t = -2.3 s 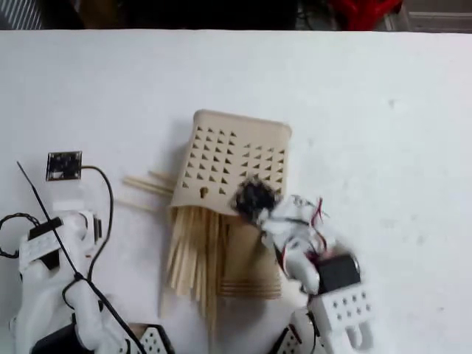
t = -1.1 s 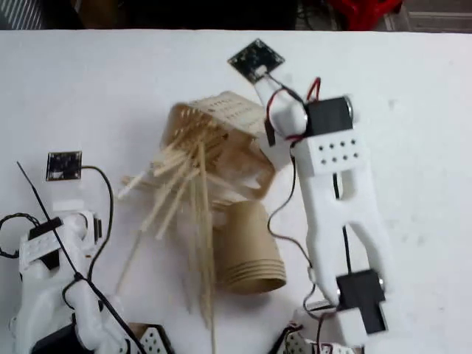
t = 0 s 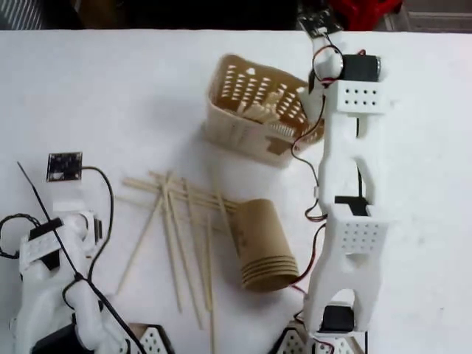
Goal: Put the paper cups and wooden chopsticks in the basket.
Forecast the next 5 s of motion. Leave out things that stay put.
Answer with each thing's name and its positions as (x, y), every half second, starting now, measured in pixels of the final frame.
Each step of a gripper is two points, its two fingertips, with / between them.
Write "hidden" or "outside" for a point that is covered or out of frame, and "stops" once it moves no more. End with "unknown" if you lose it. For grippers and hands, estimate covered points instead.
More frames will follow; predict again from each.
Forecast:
beige plastic basket: (262, 111) (247, 109) (253, 107) (255, 105) (255, 105) (255, 105) (255, 105) (255, 105) (255, 105) (255, 105) (256, 100)
stack of brown paper cups: (265, 246) (265, 246) (265, 246) (265, 246) (264, 245) (262, 240) (260, 234) (269, 205) (292, 141) (288, 84) (289, 66)
right gripper: (306, 117)/(316, 114) (281, 108)/(291, 104) (267, 153)/(283, 141) (266, 227)/(283, 192) (266, 263)/(283, 219) (257, 260)/(273, 226) (255, 251)/(267, 230) (278, 215)/(291, 200) (322, 150)/(334, 129) (314, 90)/(330, 76) (310, 78)/(326, 68)

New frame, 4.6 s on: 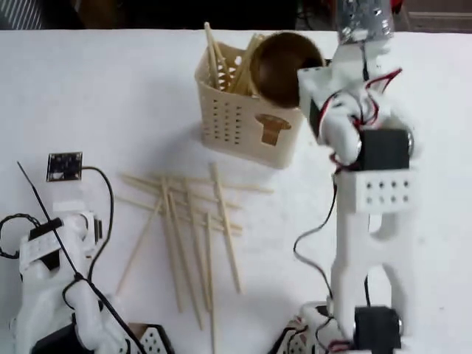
beige plastic basket: (255, 105) (257, 99) (256, 103) (255, 105) (255, 105) (254, 105) (249, 104) (247, 104) (246, 104) (244, 106) (228, 111)
stack of brown paper cups: (285, 73) (290, 64) (294, 73) (295, 76) (289, 75) (280, 85) (273, 83) (271, 84) (271, 86) (269, 88) (254, 94)
right gripper: (310, 78)/(327, 66) (310, 78)/(326, 68) (318, 81)/(335, 71) (320, 79)/(337, 69) (312, 75)/(328, 65) (304, 79)/(319, 71) (298, 79)/(315, 70) (294, 77)/(311, 69) (287, 82)/(304, 73) (285, 92)/(301, 84) (273, 102)/(288, 94)

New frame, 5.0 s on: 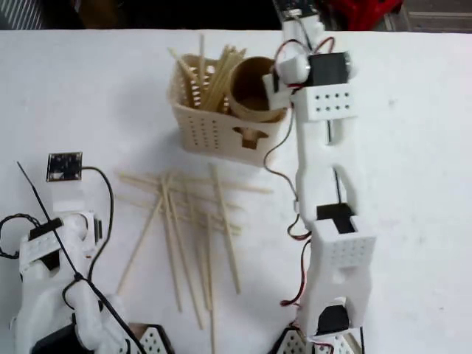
beige plastic basket: (229, 111) (206, 114) (200, 108) (201, 107) (201, 107) (201, 107) (201, 107) (201, 107) (201, 107) (201, 107) (203, 120)
stack of brown paper cups: (256, 94) (231, 100) (227, 87) (228, 83) (229, 84) (229, 84) (229, 84) (229, 84) (229, 84) (229, 84) (234, 104)
wooden chopstick: (197, 245) (197, 245) (197, 245) (197, 245) (197, 245) (197, 245) (195, 243) (182, 246) stops
wooden chopstick: (212, 284) (212, 284) (212, 284) (212, 284) (212, 284) (212, 284) (212, 284) (218, 265) (188, 151) (175, 88) (180, 92)
left gripper: (77, 226)/(86, 226) (77, 226)/(86, 226) (77, 226)/(86, 226) (77, 226)/(86, 226) (77, 226)/(86, 226) (77, 226)/(86, 226) (77, 226)/(86, 226) (77, 226)/(86, 226) (77, 226)/(86, 226) (77, 226)/(86, 226) (92, 217)/(101, 218)
right gripper: (274, 101)/(290, 94) (249, 110)/(265, 102) (235, 110)/(252, 101) (208, 185)/(223, 172) (197, 233)/(213, 218) (191, 243)/(210, 227) (193, 243)/(214, 231) (193, 224)/(200, 219) (173, 124)/(182, 119) (156, 52)/(165, 48) (176, 55)/(187, 51)

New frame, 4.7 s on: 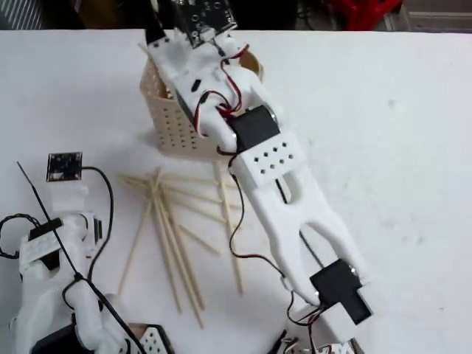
beige plastic basket: (201, 107) (206, 131) (211, 156) (225, 162) (235, 163) (237, 163) (239, 161) (230, 150) (205, 133) (188, 130) (186, 131)
stack of brown paper cups: (229, 84) (239, 122) (250, 159) (277, 161) (295, 158) (294, 159) (295, 157) (280, 135) (238, 96) (208, 79) (197, 76)
wooden chopstick: (139, 232) (138, 232) (137, 233) (138, 230) (139, 226) (140, 222) (140, 217) (141, 214) (142, 213) (141, 216) (139, 224)
wooden chopstick: (168, 59) (190, 121) (211, 184) (250, 204) (279, 211) (285, 214) (288, 215) (289, 217) (289, 221) (290, 224) (289, 225)
wooden chopstick: (230, 228) (230, 230) (231, 231) (236, 236) (241, 238) (242, 237) (243, 236) (244, 237) (240, 240) (236, 241) (236, 241)
left gripper: (77, 226)/(86, 226) (106, 210)/(115, 212) (134, 195)/(145, 198) (127, 165)/(137, 169) (128, 145)/(138, 149) (157, 146)/(166, 150) (168, 146)/(178, 150) (159, 143)/(169, 147) (142, 142)/(152, 146) (128, 148)/(138, 152) (103, 148)/(113, 151)
right gripper: (148, 18)/(157, 15) (200, 87)/(212, 82) (252, 157)/(268, 149) (232, 135)/(250, 126) (237, 123)/(256, 115) (305, 160)/(324, 156) (327, 176)/(344, 174) (305, 160)/(321, 157) (267, 128)/(283, 121) (251, 125)/(268, 117) (264, 143)/(280, 135)

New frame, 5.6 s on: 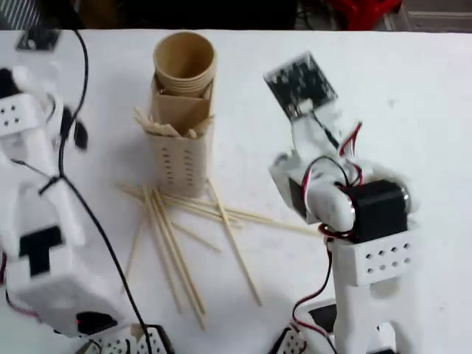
beige plastic basket: (183, 133) (193, 133) (203, 134) (194, 134) (184, 133) stops
stack of brown paper cups: (184, 72) (199, 73) (214, 74) (201, 73) (186, 72) stops
wooden chopstick: (137, 233) (137, 233) (137, 233) (137, 234) (136, 236) (136, 236) (124, 235) (96, 222) (66, 203) (55, 196) (67, 193)
wooden chopstick: (163, 248) (163, 248) (163, 248) (163, 248) (163, 248) (163, 248) (144, 247) (102, 232) (70, 206) (58, 196) (70, 195)
wooden chopstick: (178, 263) (178, 263) (178, 263) (178, 263) (178, 263) (178, 263) (158, 262) (110, 247) (72, 223) (53, 221) (58, 223)
wooden chopstick: (180, 251) (180, 251) (180, 251) (180, 251) (180, 251) (180, 251) (157, 250) (108, 241) (70, 237) (46, 255) (45, 262)
left gripper: (74, 148)/(84, 150) (105, 181)/(124, 186) (137, 215)/(164, 222) (130, 216)/(158, 219) (120, 218)/(150, 216) (131, 217)/(162, 214) (125, 220)/(148, 218) (96, 206)/(106, 205) (65, 174)/(75, 173) (53, 155)/(68, 155) (54, 161)/(74, 166)
right gripper: (279, 165)/(295, 156) (291, 209)/(307, 200) (304, 252)/(319, 244) (298, 250)/(314, 241) (290, 246)/(307, 236) (290, 246)/(307, 236) (290, 246)/(307, 236) (291, 246)/(308, 236) (293, 246)/(310, 236) stops

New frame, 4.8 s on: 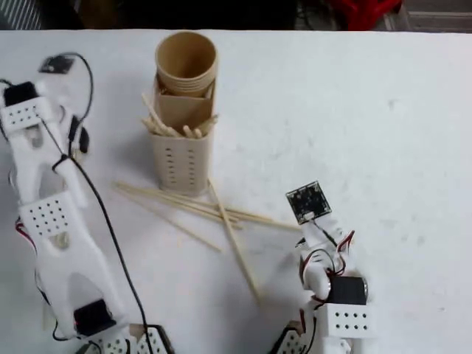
wooden chopstick: (68, 195) (72, 195) (72, 195) (72, 195) (72, 195) (72, 195) (72, 196) (76, 194) (62, 149) (91, 84) (142, 74)
wooden chopstick: (59, 221) (56, 225) (56, 225) (56, 225) (56, 225) (56, 225) (56, 225) (56, 229) (55, 236) stops
wooden chopstick: (46, 262) (42, 261) (38, 260) (35, 260) (32, 260) (27, 260) (20, 260) (14, 260) stops
left gripper: (63, 149)/(85, 153) (50, 178)/(68, 185) (68, 202)/(89, 208) (73, 203)/(96, 207) (72, 205)/(94, 210) (65, 207)/(88, 212) (64, 208)/(87, 214) (69, 202)/(79, 206) (57, 160)/(65, 161) (86, 95)/(96, 96) (136, 63)/(149, 64)

